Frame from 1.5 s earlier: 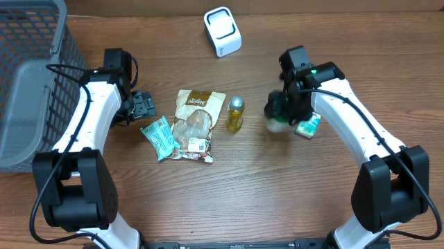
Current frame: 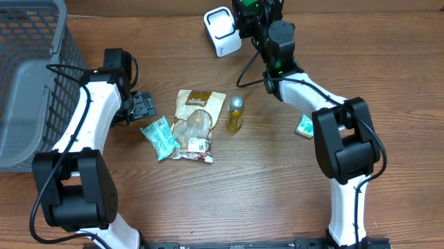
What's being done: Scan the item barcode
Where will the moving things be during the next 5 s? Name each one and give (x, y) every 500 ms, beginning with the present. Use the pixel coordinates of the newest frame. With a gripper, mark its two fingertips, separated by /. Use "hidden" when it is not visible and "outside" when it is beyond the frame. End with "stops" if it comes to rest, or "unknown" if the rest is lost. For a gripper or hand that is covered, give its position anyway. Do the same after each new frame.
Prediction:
white jar with green lid: (248, 2) hidden hidden hidden (223, 7) (250, 7) (320, 82) (341, 112) (347, 125) (350, 127) (350, 127)
robot's right gripper: outside (235, 1)/outside outside (224, 7)/(240, 3) (219, 10)/(235, 5) (244, 2)/(259, 4) (325, 83)/(341, 94) (346, 114)/(362, 125) (341, 116)/(367, 134) (350, 92)/(376, 108) (316, 101)/(324, 105)

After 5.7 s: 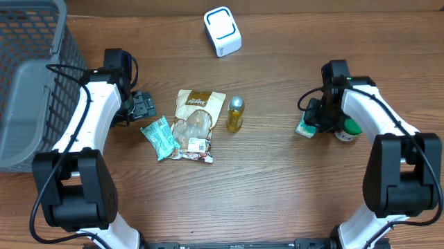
small teal tissue pack: (308, 123) (296, 124) (281, 126) stops
robot's right gripper: (308, 123)/(319, 127) (294, 125)/(303, 127) (281, 121)/(300, 126) (289, 123)/(294, 124) (283, 125)/(295, 128) (283, 127)/(290, 129) (280, 127)/(289, 130) (277, 123)/(288, 126) (283, 124)/(293, 128) (283, 124)/(290, 127) (285, 127)/(287, 128)

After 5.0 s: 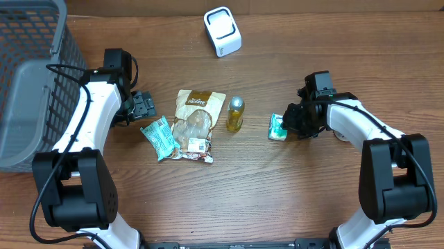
small teal tissue pack: (278, 127) (271, 133) (276, 131) (277, 131) (270, 140) (266, 146) (273, 139) (285, 127) (290, 89) (277, 34) hidden
robot's right gripper: (285, 127)/(287, 128) (275, 131)/(275, 131) (283, 129)/(283, 129) (284, 128)/(284, 128) (280, 135)/(280, 135) (275, 143)/(275, 143) (274, 140)/(274, 140) (291, 126)/(291, 126) (306, 76)/(306, 76) (271, 31)/(271, 31) (231, 21)/(231, 21)

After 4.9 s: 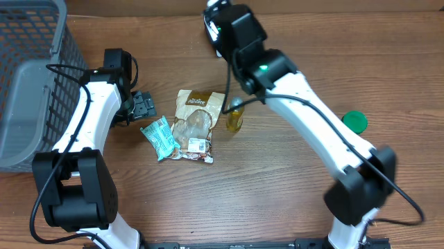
small teal tissue pack: hidden hidden hidden hidden (261, 70) (259, 73) (253, 83) (252, 84) hidden hidden hidden
robot's right gripper: (235, 23)/(235, 23) (223, 16)/(223, 16) (229, 12)/(229, 12) (257, 43)/(268, 40) (266, 48)/(278, 45) (262, 71)/(272, 69) (255, 80)/(263, 79) (259, 82)/(259, 82) (255, 42)/(255, 42) (224, 8)/(224, 8) (236, 22)/(236, 22)

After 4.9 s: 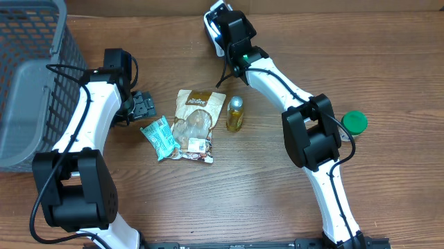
small teal tissue pack: hidden hidden (303, 100) (312, 112) (315, 116) stops
robot's right gripper: (234, 22)/(234, 22) (253, 26)/(253, 26) (308, 96)/(308, 96) (302, 112)/(329, 114) (289, 89)/(322, 96) (288, 84)/(321, 92) (287, 83)/(320, 91) (264, 79)/(289, 89) (231, 91)/(261, 100) (220, 102)/(249, 109) (231, 107)/(245, 110)

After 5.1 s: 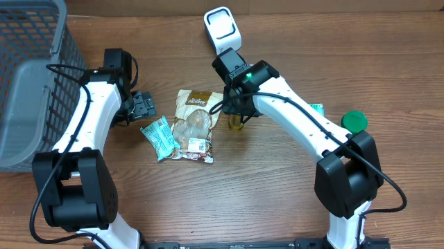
yellow liquid bottle with silver cap: (237, 113) (239, 114) (240, 118) (241, 122) (242, 127) (241, 127) (240, 127) (238, 125) (257, 97) hidden (225, 12)
robot's right gripper: (233, 107)/(247, 109) (229, 111)/(255, 108) (235, 110)/(249, 110) (242, 102)/(253, 103) (250, 116)/(256, 116) (250, 115)/(255, 114) (250, 115)/(255, 115) (248, 113)/(253, 113) (261, 89)/(270, 86) (232, 29)/(243, 23) (221, 23)/(228, 16)

